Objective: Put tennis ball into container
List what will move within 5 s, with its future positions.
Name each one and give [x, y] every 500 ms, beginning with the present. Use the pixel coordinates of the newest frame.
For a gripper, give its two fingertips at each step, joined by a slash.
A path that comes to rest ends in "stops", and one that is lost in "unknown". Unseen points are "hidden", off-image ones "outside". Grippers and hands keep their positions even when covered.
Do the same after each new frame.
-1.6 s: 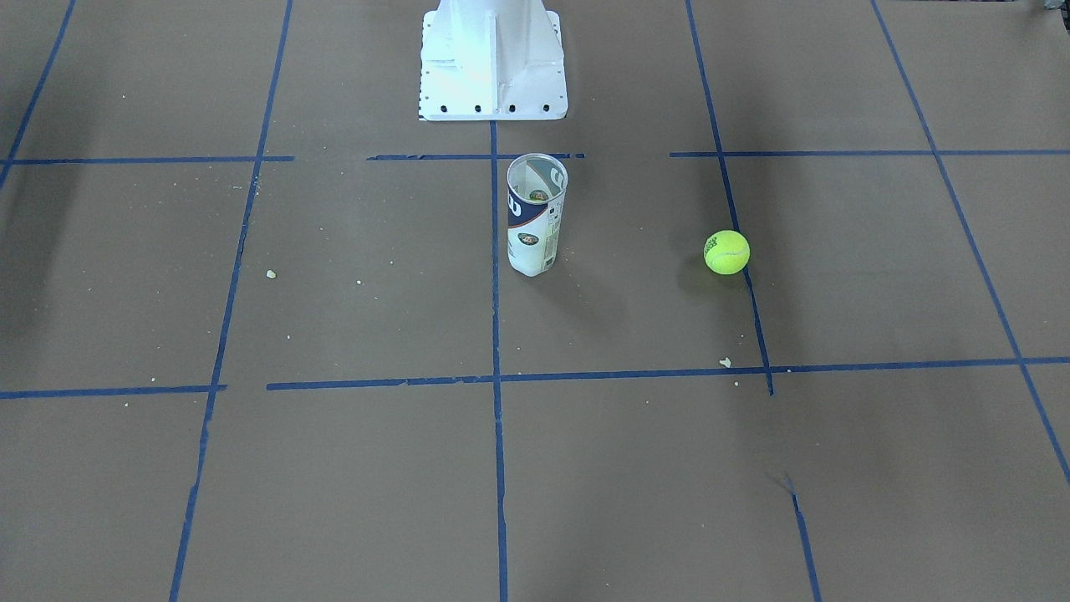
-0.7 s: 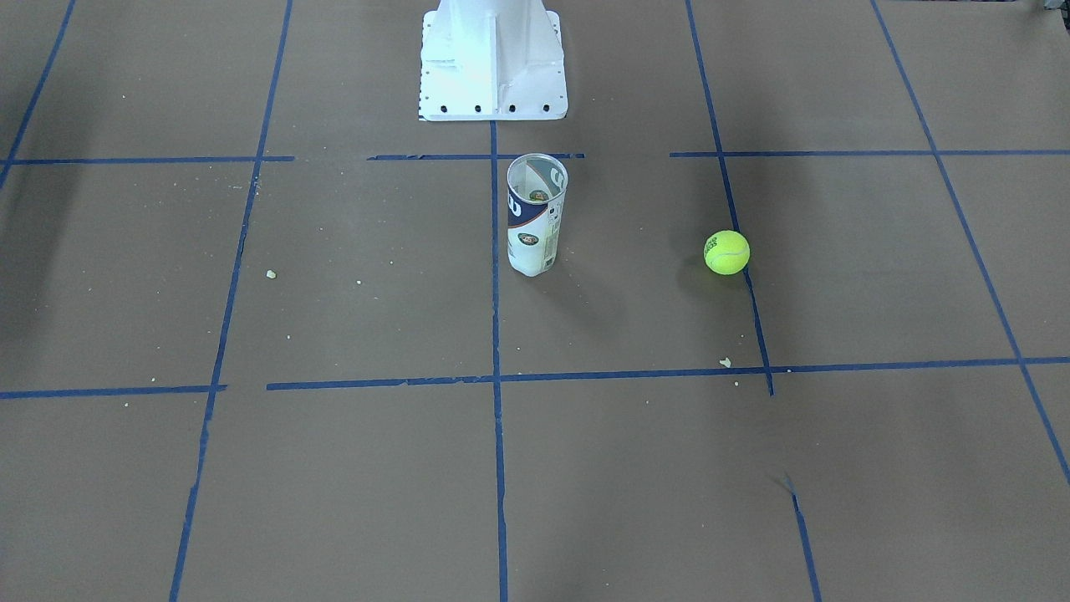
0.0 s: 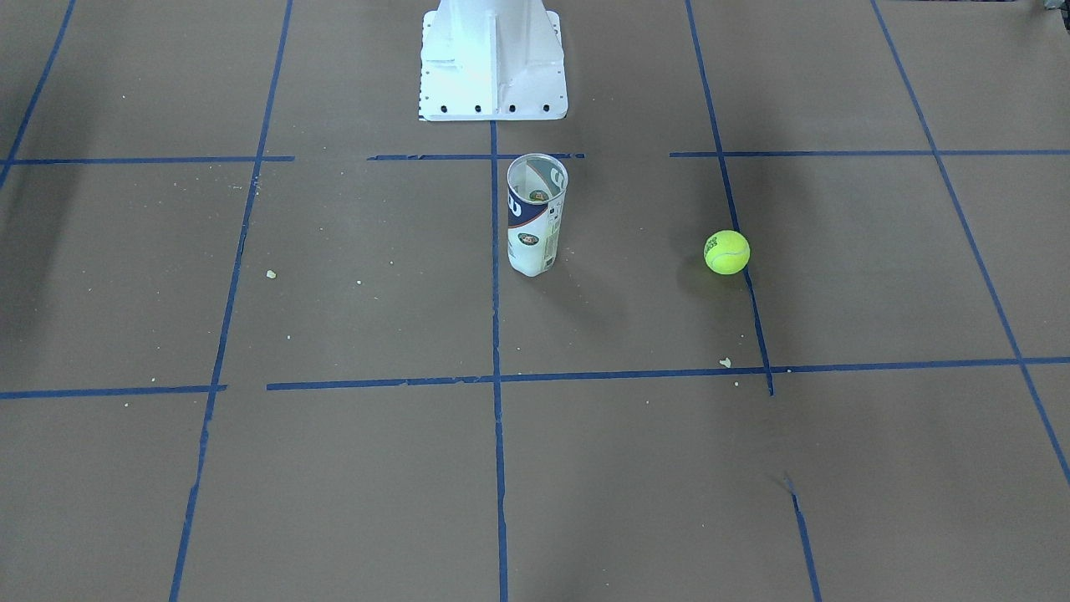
yellow tennis ball: [726, 252] [726, 252] [726, 252] [726, 252] [726, 252] [726, 252] [726, 242] [726, 223] [678, 191] [625, 159] [582, 161]
robot's left gripper: outside [1035, 242]/[974, 232] [883, 252]/[828, 249] [790, 259]/[736, 260] [764, 263]/[712, 267] [753, 260]/[702, 263] [741, 260]/[705, 263] [741, 233]/[704, 236] [715, 197]/[671, 203] [643, 169]/[598, 177] [574, 168]/[530, 178]

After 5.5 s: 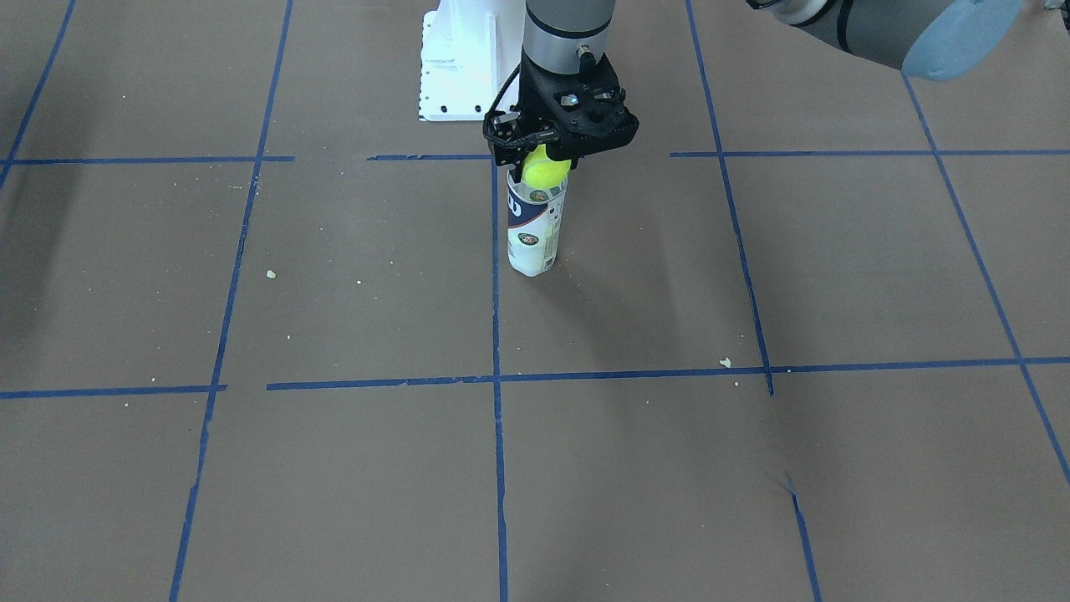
yellow tennis ball: [543, 164] [541, 174] [538, 184] stops
robot's left gripper: [566, 169]/[519, 180] [577, 163]/[511, 178] [623, 164]/[554, 170] [780, 214]/[703, 210] [1028, 240]/[949, 226] outside outside outside outside outside outside

